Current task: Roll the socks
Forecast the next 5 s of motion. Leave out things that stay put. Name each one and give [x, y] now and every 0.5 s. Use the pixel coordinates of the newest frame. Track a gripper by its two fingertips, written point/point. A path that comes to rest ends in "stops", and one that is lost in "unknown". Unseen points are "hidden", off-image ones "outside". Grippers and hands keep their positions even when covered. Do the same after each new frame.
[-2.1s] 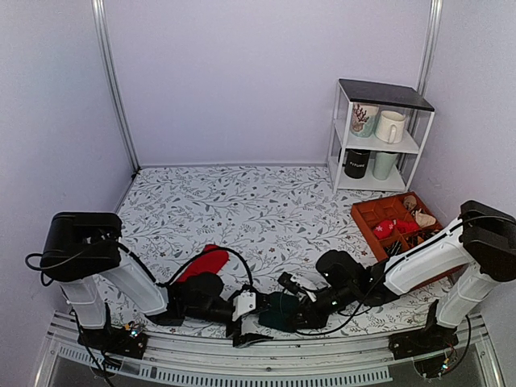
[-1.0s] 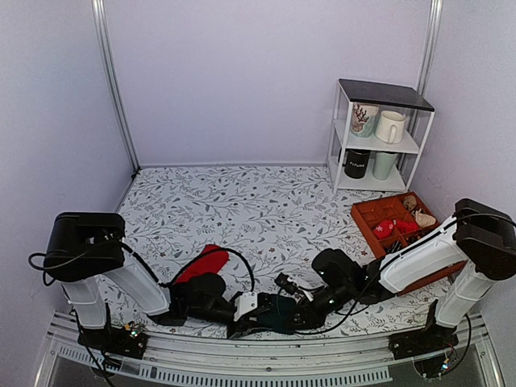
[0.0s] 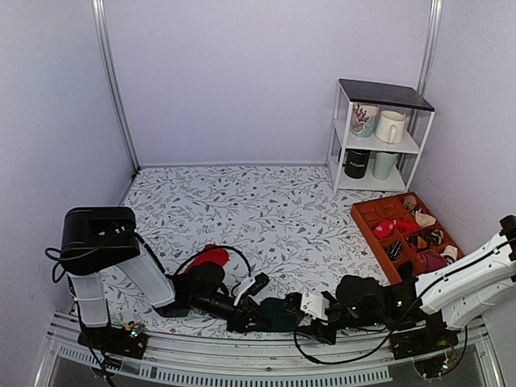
robot's left gripper: [268, 322]/[270, 327] [269, 323]/[270, 328] [259, 304]/[263, 330] [255, 304]/[257, 339] [257, 310]/[259, 337] [255, 303]/[258, 337] [258, 307]/[260, 328] [260, 312]/[261, 332] [255, 317]/[256, 326] [258, 321]/[258, 322] [259, 318]/[260, 319]
robot's right gripper: [288, 330]/[291, 313] [278, 329]/[280, 319] [270, 327]/[271, 322] [273, 321]/[274, 318] [273, 322]/[274, 320] [273, 323]/[274, 321] [273, 323]/[274, 321] [273, 323]/[274, 321] [272, 323]/[273, 322] [272, 323]/[273, 322] [285, 318]/[290, 307]

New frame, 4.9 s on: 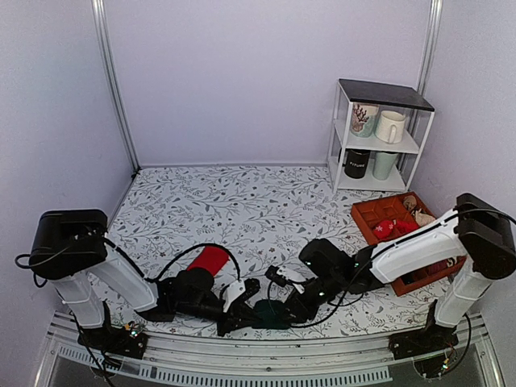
robot's left gripper: [260, 318]/[260, 319] [261, 319]/[261, 320] [262, 320]/[262, 320] [245, 313]/[248, 326] [251, 299]/[256, 332] [256, 306]/[259, 326] [260, 312]/[261, 321] [260, 314]/[261, 323] [263, 314]/[262, 323] stops
robot's right gripper: [277, 319]/[282, 311] [278, 331]/[281, 314] [274, 325]/[277, 312] [268, 323]/[270, 317] [267, 322]/[270, 317] [267, 322]/[269, 318] [267, 322]/[270, 318] [276, 315]/[285, 300] [281, 316]/[286, 301] [286, 310]/[290, 294] [281, 309]/[285, 292]

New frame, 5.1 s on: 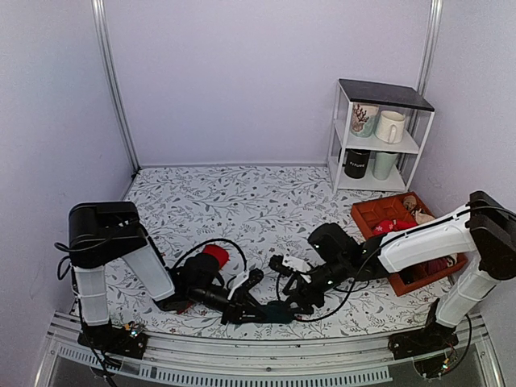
dark green sock: [275, 313] [274, 313] [274, 314] [270, 311] [286, 289] [347, 219] [367, 191] [382, 192] [394, 197] [398, 203] [392, 205]
robot's left gripper: [264, 317]/[264, 321] [264, 317]/[264, 321] [264, 317]/[264, 320] [263, 309]/[264, 322] [247, 288]/[257, 312] [227, 256]/[244, 281] [229, 250]/[244, 276] [232, 245]/[247, 272] [243, 244]/[256, 272] [250, 252]/[258, 281] [253, 254]/[259, 283]
robot's right gripper: [280, 311]/[284, 293] [277, 320]/[279, 304] [275, 323]/[275, 313] [273, 319]/[273, 315] [286, 294]/[289, 291] [346, 219]/[350, 218] [364, 193]/[369, 192] [384, 194]/[388, 193] [391, 198]/[395, 199] [399, 200]/[402, 204] [388, 202]/[391, 206]

